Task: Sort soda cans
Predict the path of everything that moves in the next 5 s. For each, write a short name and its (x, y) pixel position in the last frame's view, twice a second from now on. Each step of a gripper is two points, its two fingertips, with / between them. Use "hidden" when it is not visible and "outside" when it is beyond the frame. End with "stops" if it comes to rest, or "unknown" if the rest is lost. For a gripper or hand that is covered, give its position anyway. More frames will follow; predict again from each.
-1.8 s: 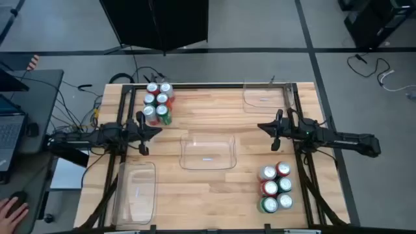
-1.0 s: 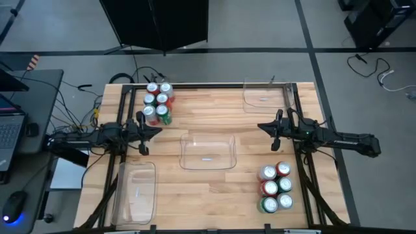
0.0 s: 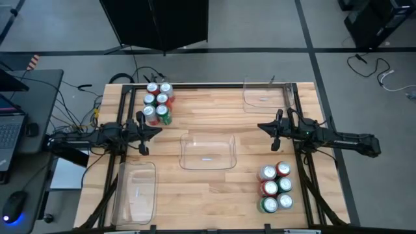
robot's right gripper: (258, 125)/(258, 125) (258, 125)/(258, 125) (262, 117)/(262, 117) (256, 121)/(256, 120) (258, 141)/(257, 134) (262, 168)/(261, 156) (269, 174)/(270, 161) (266, 177)/(268, 164) (265, 178)/(267, 165) (260, 168)/(262, 159) (259, 168)/(262, 156)

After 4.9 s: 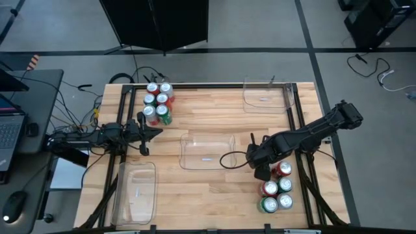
robot's right gripper: (259, 168)/(261, 157) (262, 168)/(266, 153) (270, 173)/(273, 158) (268, 174)/(271, 159) (256, 165)/(259, 151) (261, 162)/(264, 147) (269, 166)/(271, 150) (268, 168)/(269, 153) (267, 166)/(269, 150) (268, 170)/(272, 155) (267, 171)/(270, 159)

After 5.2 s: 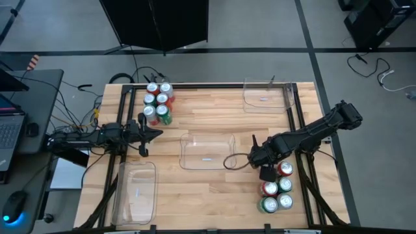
silver and red soda can: hidden hidden (276, 83) (274, 80) (271, 82) (269, 85) (268, 88) (271, 91) stops
robot's right gripper: (265, 169)/(267, 157) (255, 122)/(262, 111) (271, 85)/(283, 80) (270, 79)/(281, 77) (272, 79)/(283, 78) (266, 84)/(277, 83) (269, 85)/(280, 84) (269, 87)/(280, 86) (268, 93)/(279, 92) (266, 94)/(280, 91) (267, 89)/(279, 86)

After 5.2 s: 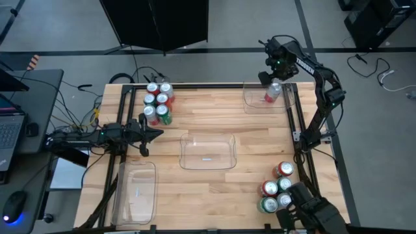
robot's left gripper: (164, 132)/(164, 132) (164, 132)/(164, 133) (164, 132)/(164, 133) (164, 132)/(164, 133) (164, 132)/(164, 133) (164, 132)/(164, 133) (164, 132)/(164, 133) (164, 132)/(164, 133) (164, 132)/(164, 133) (162, 123)/(163, 124) (158, 120)/(158, 121)
robot's right gripper: (268, 85)/(281, 81) (261, 79)/(269, 75) (255, 93)/(255, 93) (261, 98)/(261, 98) (268, 97)/(268, 97) (276, 95)/(276, 95) (274, 99)/(274, 99) (271, 93)/(271, 93) (272, 92)/(272, 92) (258, 83)/(258, 83) (237, 86)/(237, 86)

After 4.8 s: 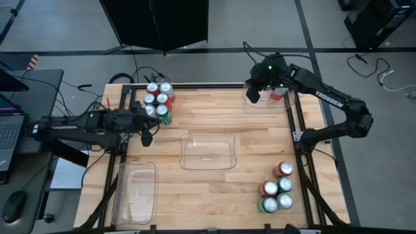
robot's left gripper: (161, 121)/(162, 121) (148, 115)/(148, 116) (146, 119)/(148, 121) (145, 112)/(152, 120) (143, 108)/(152, 117) (143, 107)/(152, 115) (145, 106)/(154, 115) (144, 110)/(151, 117) (138, 112)/(145, 119) (142, 117)/(148, 124) (153, 115)/(158, 122)
robot's right gripper: (245, 83)/(245, 83) (229, 91)/(229, 90) (225, 93)/(226, 91) (224, 95)/(225, 92) (223, 97)/(224, 94) stops

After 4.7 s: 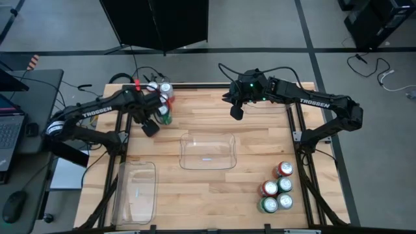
silver and red soda can: hidden hidden (280, 90) (280, 90) (280, 90) (270, 95) (258, 101) (257, 101) (255, 101) (244, 105) (236, 108)
silver and red soda can: hidden hidden (209, 107) (207, 109) (202, 107) (199, 106) (198, 105) (202, 102) (204, 102) (211, 100) (218, 104)
clear plastic container: (268, 97) (268, 97) (268, 97) (268, 97) (268, 97) (258, 102) (246, 109) (245, 109) (242, 109) (230, 112) (220, 113)
robot's left gripper: (144, 120)/(150, 127) (161, 108)/(166, 116) (196, 96)/(199, 105) (204, 99)/(206, 108) (198, 98)/(200, 107) (197, 98)/(199, 107) (195, 95)/(197, 104) (197, 91)/(199, 101) (197, 91)/(200, 100) (205, 88)/(208, 98) (215, 94)/(216, 103)
robot's right gripper: (222, 100)/(223, 98) (226, 99)/(226, 96) (236, 94)/(237, 92) (246, 92)/(247, 90) (253, 95)/(253, 95) (233, 112)/(233, 112) (240, 100)/(240, 100) (273, 92)/(273, 92) (270, 98)/(270, 98) (252, 106)/(252, 106) (247, 108)/(247, 108)

